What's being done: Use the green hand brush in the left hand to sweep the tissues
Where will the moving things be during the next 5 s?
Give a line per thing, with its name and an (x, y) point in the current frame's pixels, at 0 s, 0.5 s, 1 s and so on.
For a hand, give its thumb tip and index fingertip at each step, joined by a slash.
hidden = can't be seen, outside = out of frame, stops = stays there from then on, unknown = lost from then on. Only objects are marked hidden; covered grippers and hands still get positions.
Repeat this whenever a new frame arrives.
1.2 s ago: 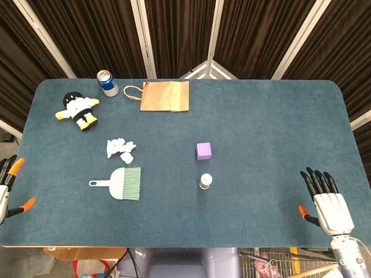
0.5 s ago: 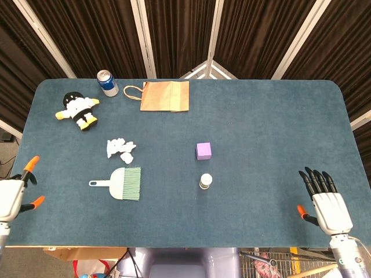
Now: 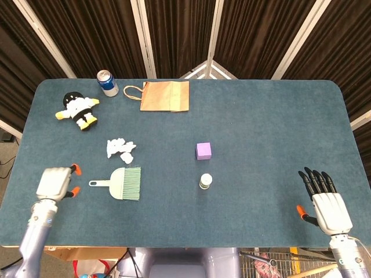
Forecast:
green hand brush: (119, 184) (119, 184) (120, 184) (125, 170) (134, 155) (126, 149) (84, 145) (75, 147) (94, 156) (60, 149) (61, 160)
crumpled white tissues: (121, 149) (121, 149) (121, 149) (121, 149) (121, 149) (121, 149) hidden (90, 149) stops
left robot hand: (79, 188)/(79, 174) (98, 188)/(99, 178) (102, 187)/(103, 179) (106, 173)/(107, 165) (115, 156)/(116, 148) (109, 149)/(109, 142) (65, 149)/(64, 141) (53, 151)/(53, 143) (74, 158)/(74, 151) (37, 155)/(36, 147) (36, 167)/(36, 158)

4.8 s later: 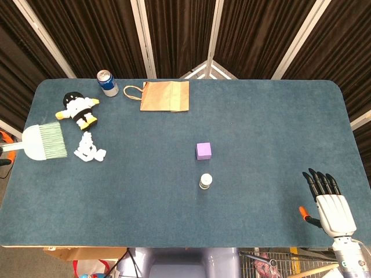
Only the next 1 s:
green hand brush: (38, 142) (94, 187) (94, 187)
left robot hand: (13, 151)/(12, 143) (72, 190)/(74, 180) (72, 210)/(73, 170)

